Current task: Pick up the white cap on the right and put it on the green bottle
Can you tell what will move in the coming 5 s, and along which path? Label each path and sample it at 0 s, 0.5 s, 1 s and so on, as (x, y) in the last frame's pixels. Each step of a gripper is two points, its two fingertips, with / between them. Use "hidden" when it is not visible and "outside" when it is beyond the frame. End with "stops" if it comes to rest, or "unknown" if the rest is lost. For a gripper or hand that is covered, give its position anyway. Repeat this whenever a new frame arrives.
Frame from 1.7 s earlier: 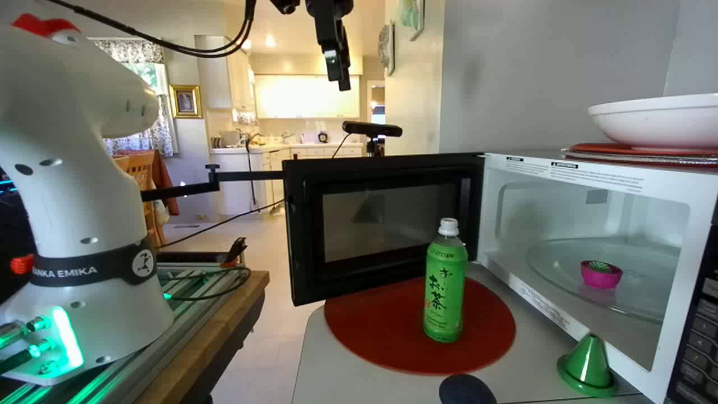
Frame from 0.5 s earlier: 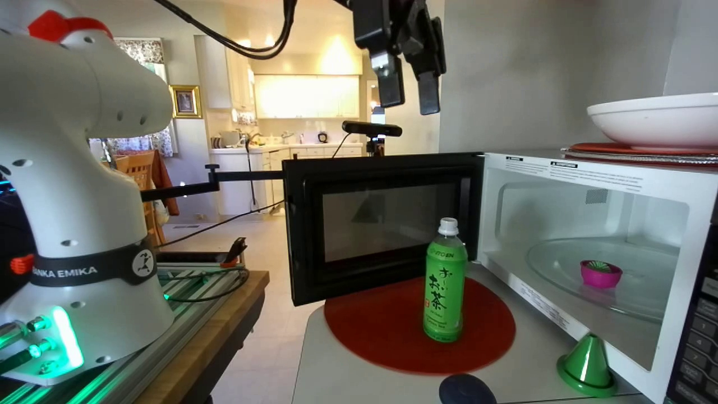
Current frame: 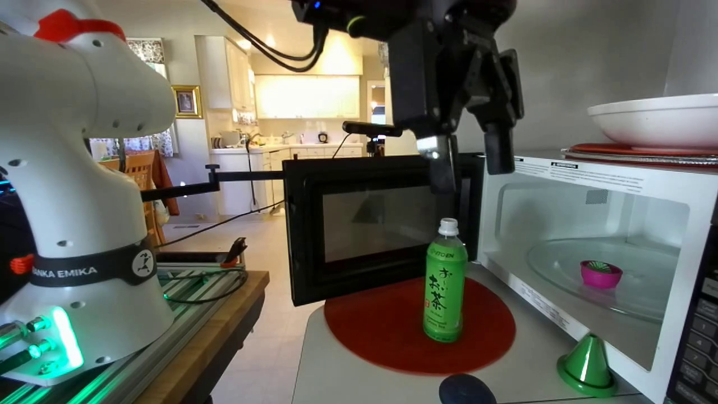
gripper: (448, 187)/(498, 171) (511, 344)/(577, 282) (535, 366)/(597, 296) outside/(603, 327) outside/(664, 403) outside outside outside outside outside outside

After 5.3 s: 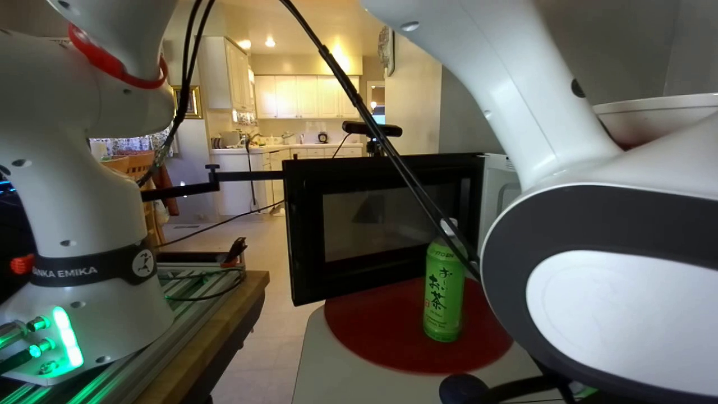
white bottle cap: hidden hidden hidden (606, 310) (549, 248) (481, 183) (461, 177) (456, 181) (446, 191) (439, 199) (442, 203)
gripper: outside outside outside (638, 398)/(647, 376) (542, 231)/(547, 222) (471, 185)/(475, 179) (464, 182)/(467, 176) (456, 183)/(460, 178) (445, 196)/(449, 190) (439, 205)/(442, 199) (441, 215)/(443, 208)

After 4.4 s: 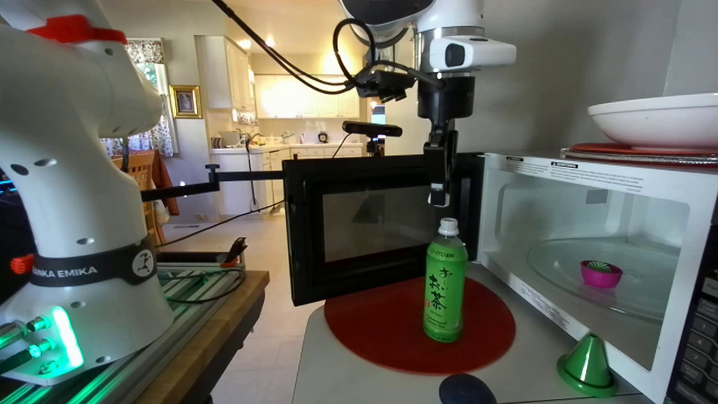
white bottle cap: (439, 199) (441, 203) (443, 207) (446, 210) (450, 213) stops
gripper: (439, 204)/(442, 198) (440, 213)/(443, 206) (443, 217)/(445, 210) (448, 217)/(448, 210) stops

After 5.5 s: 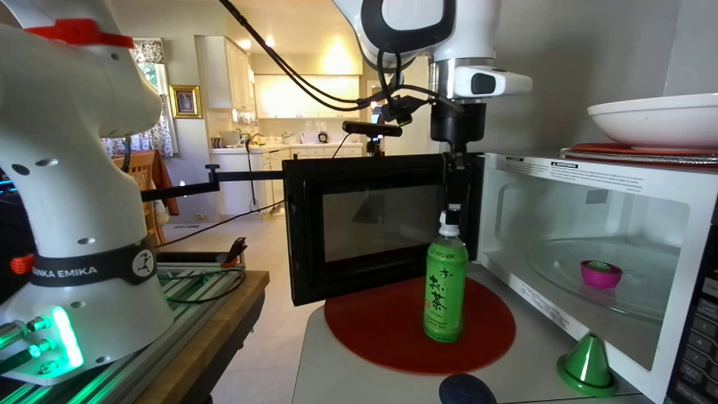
gripper: (453, 223)/(451, 217) (461, 224)/(461, 219) (451, 221)/(455, 216) (449, 220)/(455, 216) (442, 222)/(453, 219) (439, 221)/(451, 218) (448, 225)/(462, 223) stops

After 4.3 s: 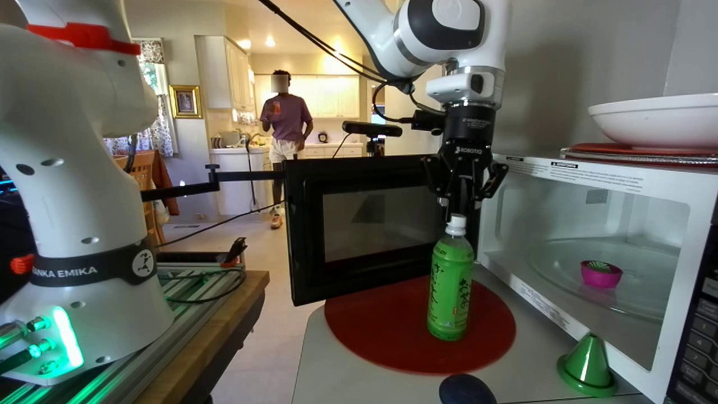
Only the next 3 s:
gripper: (449, 222)/(468, 223) (445, 219)/(464, 221) (437, 211)/(477, 214) (432, 155)/(477, 151) (437, 99)/(475, 89) (415, 80)/(439, 71) (415, 80)/(437, 72)

